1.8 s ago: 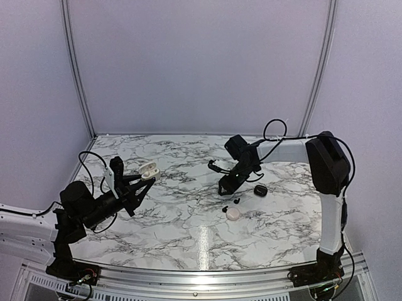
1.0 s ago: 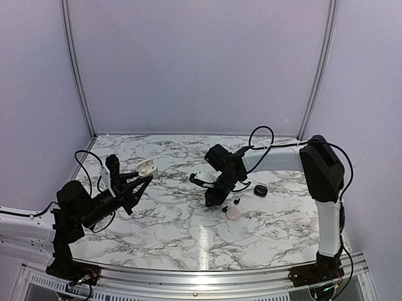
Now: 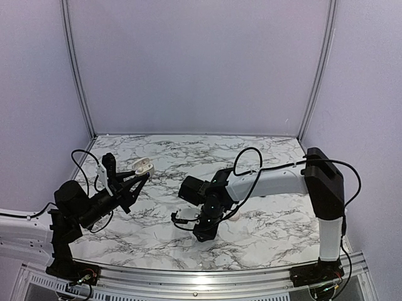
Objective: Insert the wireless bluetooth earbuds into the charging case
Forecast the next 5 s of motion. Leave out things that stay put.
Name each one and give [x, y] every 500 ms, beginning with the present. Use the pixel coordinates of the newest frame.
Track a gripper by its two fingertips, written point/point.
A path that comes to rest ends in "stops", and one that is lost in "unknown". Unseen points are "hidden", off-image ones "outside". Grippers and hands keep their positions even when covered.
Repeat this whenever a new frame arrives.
robot's right gripper: [202, 241]/[204, 234] [201, 242]/[204, 234] [201, 242]/[203, 234] [200, 241]/[202, 234] [200, 240]/[202, 234] [199, 240]/[201, 233] [199, 238]/[201, 233] [199, 236]/[201, 232] [192, 200]/[195, 196] [179, 152]/[182, 148] [158, 151]/[161, 146]

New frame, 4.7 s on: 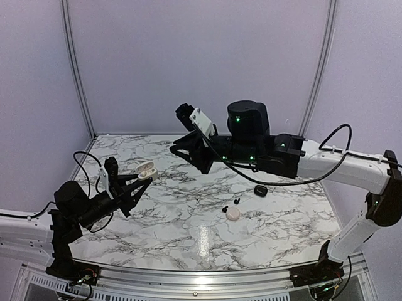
robot's right gripper: [171, 149]/[174, 145] [154, 152]/[157, 148] [150, 161]/[152, 157] [149, 165]/[151, 160] [150, 163]/[153, 159] [150, 165]/[153, 161] [150, 165]/[153, 160] [150, 167]/[154, 161] [149, 173]/[155, 162] [160, 166]/[170, 149] [158, 171]/[168, 153]

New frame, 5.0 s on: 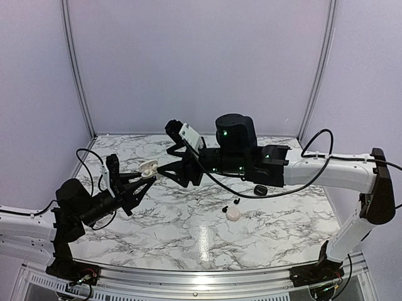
white charging case: [150, 169] [151, 170] [151, 170] [154, 174] [158, 181] [157, 167] [154, 164] [150, 171] [150, 175] stops
robot's left gripper: [148, 174]/[152, 179] [150, 175]/[154, 180] [150, 174]/[154, 180] [154, 179]/[157, 186] [156, 182]/[159, 189] [153, 169]/[157, 173] [149, 165]/[153, 164] [147, 174]/[151, 172] [148, 175]/[152, 173] [136, 177]/[149, 171] [126, 156]/[145, 150]
robot's right gripper: [159, 170]/[168, 152] [156, 170]/[166, 152] [154, 170]/[164, 153] [161, 179]/[164, 161] [160, 186]/[160, 174] [173, 185]/[173, 171] [204, 165]/[209, 155] [219, 164]/[227, 158] [233, 166]/[242, 162] [248, 169]/[258, 166] [252, 187]/[266, 185]

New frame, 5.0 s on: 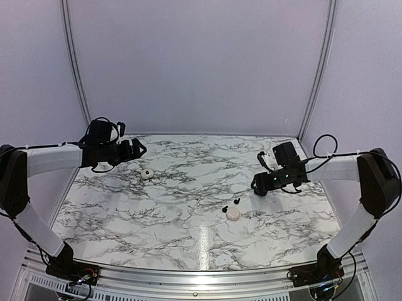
black charging case: [261, 191] [259, 191] [256, 187] [230, 183] [200, 181] [192, 181] [187, 182] [186, 182] [185, 182] [180, 180] [171, 169]
robot's left gripper: [127, 157]/[145, 151] [128, 157]/[147, 153] [124, 152]/[143, 148] [142, 163]/[157, 161] [170, 190]/[179, 189] [179, 191]/[185, 190] [183, 183]/[187, 182] [184, 183]/[187, 182] [184, 183]/[187, 183] [175, 174]/[176, 176] [167, 165]/[168, 170]
robot's right gripper: [252, 186]/[265, 183] [254, 193]/[267, 189] [254, 191]/[263, 188] [229, 186]/[236, 179] [199, 189]/[204, 177] [191, 191]/[195, 178] [188, 197]/[192, 183] [187, 195]/[191, 181] [186, 193]/[190, 178] [196, 177]/[203, 157] [180, 185]/[179, 169]

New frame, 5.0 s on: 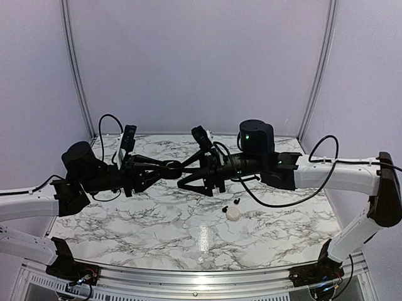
robot's left gripper: [167, 166]/[168, 170] [167, 164]/[168, 169] [167, 165]/[168, 170] [167, 167]/[167, 172] [165, 166]/[166, 174] [164, 166]/[167, 172] [161, 162]/[166, 167] [151, 157]/[156, 167] [164, 174]/[165, 184] stops
robot's right gripper: [178, 185]/[178, 170] [173, 181]/[173, 173] [173, 179]/[173, 174] [173, 178]/[172, 172] [173, 179]/[173, 174] [174, 181]/[174, 175] [174, 187]/[174, 181] [177, 179]/[177, 174] [176, 176]/[176, 171] [175, 179]/[174, 174] [172, 181]/[171, 175]

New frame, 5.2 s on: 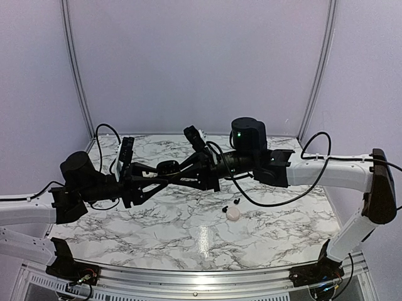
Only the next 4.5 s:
robot's right gripper: [172, 181]/[171, 175] [171, 180]/[171, 174] [171, 178]/[170, 173] [170, 180]/[170, 173] [173, 175]/[171, 163] [171, 165]/[171, 155] [206, 158]/[210, 151] [216, 197]/[221, 193] [222, 207]/[226, 204] [231, 213]/[234, 210]

